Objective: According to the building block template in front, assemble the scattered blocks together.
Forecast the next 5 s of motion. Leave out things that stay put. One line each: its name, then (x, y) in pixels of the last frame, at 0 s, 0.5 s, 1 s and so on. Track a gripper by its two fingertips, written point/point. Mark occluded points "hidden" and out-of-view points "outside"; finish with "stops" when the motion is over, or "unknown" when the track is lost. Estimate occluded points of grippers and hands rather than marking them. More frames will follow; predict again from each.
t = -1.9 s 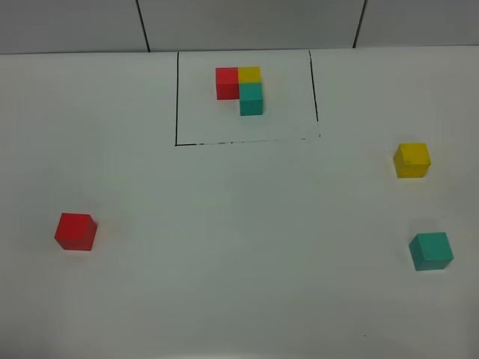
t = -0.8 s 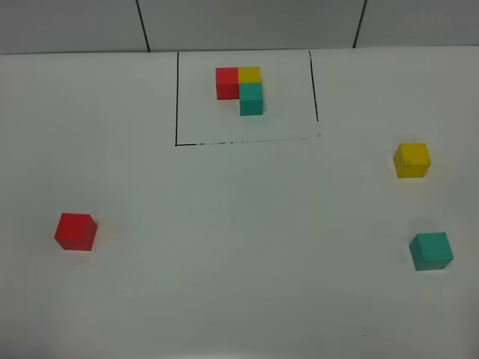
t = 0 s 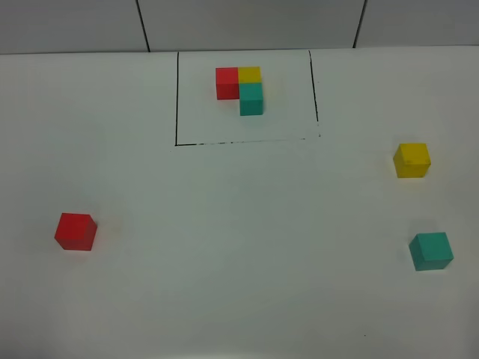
red cube: (76, 232) (76, 232) (76, 232) (76, 232) (76, 232) (76, 232) (76, 232) (76, 232) (76, 232) (77, 229) (112, 175)
left gripper: outside outside outside outside (43, 224)/(0, 222) (65, 223)/(6, 221) (82, 226)/(22, 226) (97, 237)/(39, 236) (98, 240)/(50, 237) (95, 237)/(58, 231) (124, 185)/(100, 169)

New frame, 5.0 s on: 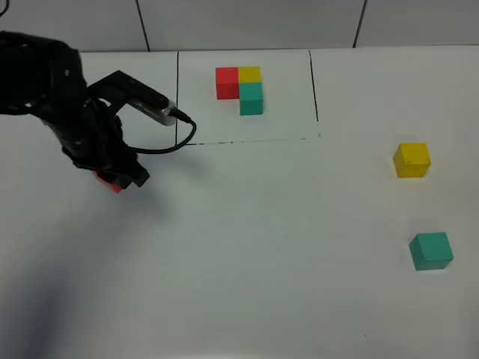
red cube: (112, 175) (191, 162) (220, 163) (232, 166) (241, 169) stops
left gripper: (124, 185)/(100, 169) (198, 180)/(187, 155) (222, 182)/(220, 154) (232, 186)/(232, 157) (239, 190)/(241, 159) (239, 192)/(242, 155) (239, 194)/(242, 151) (249, 173)/(237, 133) (207, 108)/(174, 76) (85, 90)/(53, 70) outside

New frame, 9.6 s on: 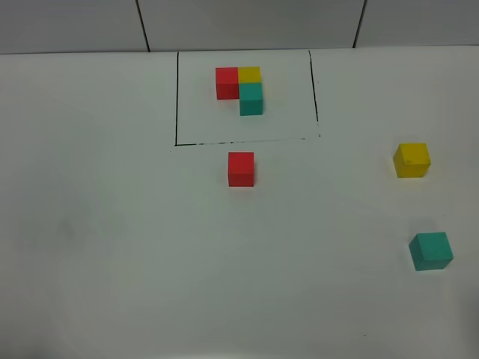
yellow cube: (412, 160) (412, 160) (412, 160) (412, 160) (412, 160) (412, 160) (412, 160) (412, 160) (414, 160) (364, 160) (297, 159)
right gripper: outside outside (473, 215)/(478, 209) (444, 192)/(471, 185) (415, 170)/(463, 161) (394, 161)/(452, 152) (388, 169)/(441, 161) (394, 169)/(436, 162) (400, 168)/(434, 159) (357, 170)/(376, 154) (297, 173)/(298, 150)

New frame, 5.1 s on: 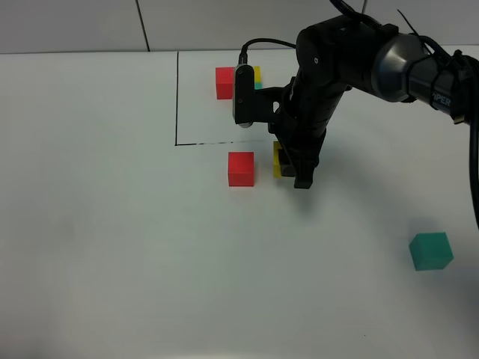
yellow cube: (286, 159) (282, 164) (277, 168) (273, 169) (269, 170) stops
right gripper: (287, 174)/(286, 149) (282, 178)/(282, 153) (277, 182)/(278, 156) (273, 183)/(274, 157) (269, 183)/(271, 158) (269, 183)/(271, 158) (270, 183)/(270, 158) (270, 184)/(269, 159) (271, 189)/(270, 157) (284, 199)/(282, 150) (329, 198)/(336, 155)

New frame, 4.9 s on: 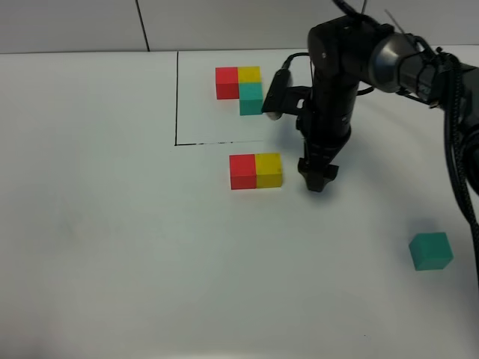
teal cube: (431, 251) (431, 251) (431, 251) (431, 251) (431, 251) (431, 251) (431, 252) (401, 250) (327, 227) (276, 207) (278, 204)
right gripper: (314, 190)/(317, 144) (374, 223)/(395, 191) (435, 255)/(473, 239) (425, 260)/(478, 250) (424, 265)/(478, 257) (420, 265)/(476, 257) (413, 270)/(464, 264) (385, 266)/(423, 265) (310, 242)/(344, 242) (260, 221)/(293, 217) (261, 218)/(295, 216)

